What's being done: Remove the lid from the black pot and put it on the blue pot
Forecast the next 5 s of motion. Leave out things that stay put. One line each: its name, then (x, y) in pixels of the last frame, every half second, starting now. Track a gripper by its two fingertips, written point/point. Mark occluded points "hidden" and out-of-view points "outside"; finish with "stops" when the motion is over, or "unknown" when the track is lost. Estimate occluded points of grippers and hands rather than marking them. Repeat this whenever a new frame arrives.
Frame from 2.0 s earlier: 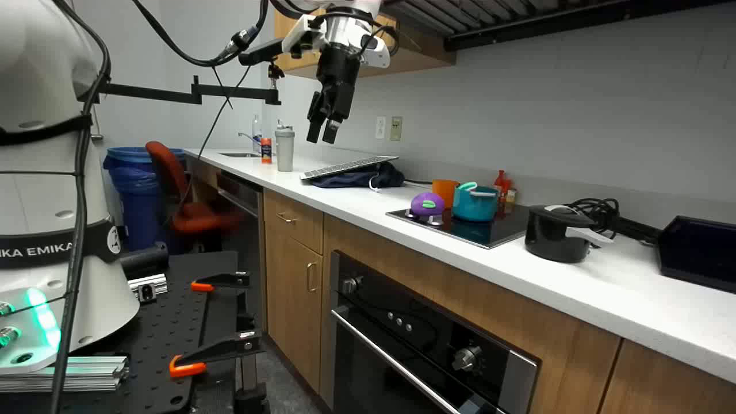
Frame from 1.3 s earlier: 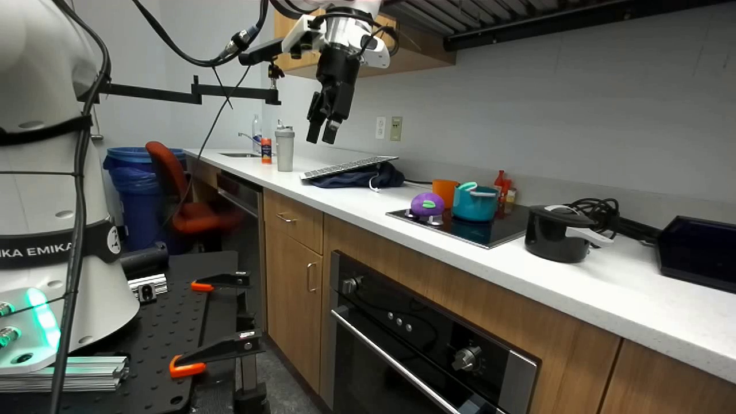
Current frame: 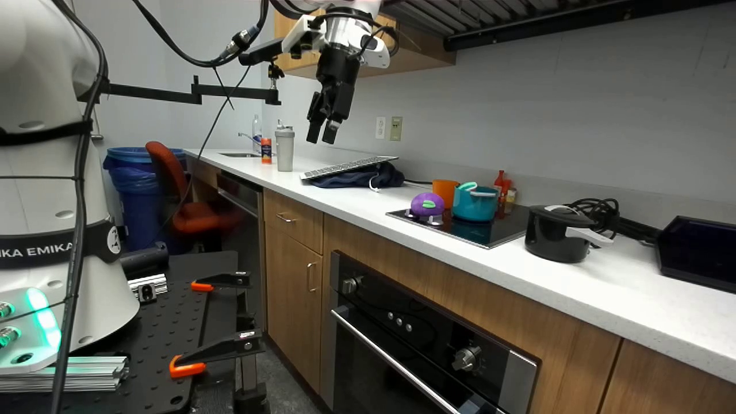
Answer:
gripper: (329, 142)/(313, 143) (329, 142)/(313, 143) (329, 142)/(313, 143) (329, 143)/(313, 143) (339, 144)/(323, 144) (349, 147)/(336, 148) (349, 148)/(337, 149) (358, 150)/(346, 151) (401, 142)/(384, 148) (444, 137)/(422, 142) (450, 137)/(428, 143)

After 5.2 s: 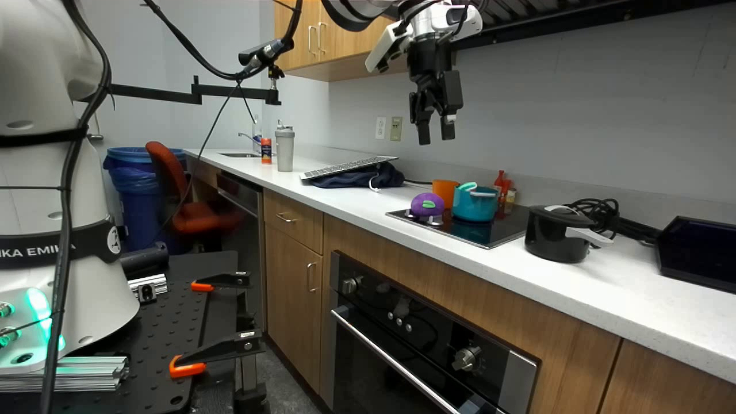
gripper: (450, 139)/(427, 144) (459, 144)/(436, 149) (491, 144)/(467, 147) (517, 152)/(493, 154) (541, 166)/(516, 166) (561, 175)/(535, 174) (571, 183)/(544, 181) (570, 202)/(544, 197) (583, 203)/(556, 198) (581, 210)/(556, 204) (574, 211)/(564, 209)

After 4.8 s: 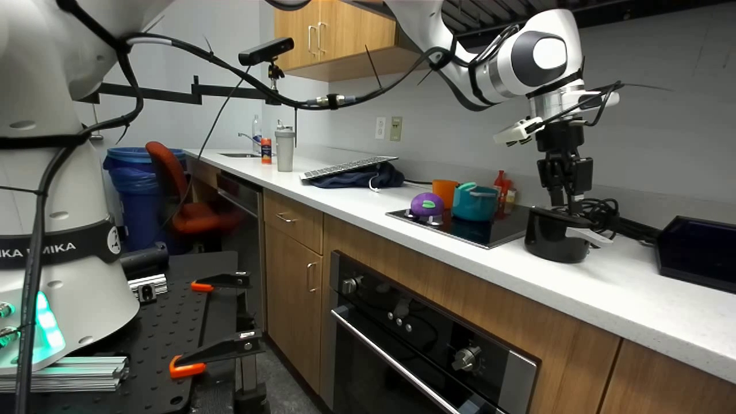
dark pot lid with grey knob: (562, 214) (565, 213) (557, 192) (548, 171) (527, 168) (513, 168) (502, 172) (491, 175) (480, 179) (479, 182) (478, 185)
gripper: (577, 213)/(560, 208) (572, 209)/(568, 209) (571, 192)/(567, 191) (556, 167)/(552, 167) (534, 163)/(531, 163) (520, 163)/(517, 163) (503, 168)/(500, 168) (488, 172)/(485, 172) (486, 176)/(482, 176) stops

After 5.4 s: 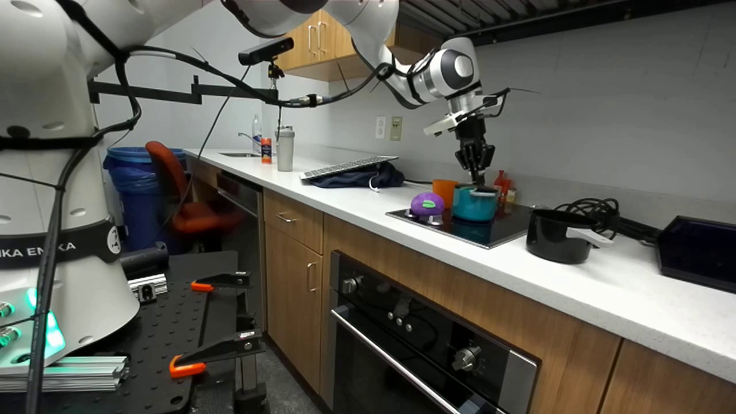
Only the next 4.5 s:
gripper: (482, 183)/(479, 183) (487, 183)/(474, 183) (493, 176)/(472, 177) (499, 169)/(477, 170) (491, 179)/(469, 179) (479, 180)/(460, 181) (459, 172)/(442, 175) (433, 168)/(421, 171) (419, 169)/(412, 170) (417, 168)/(413, 167)

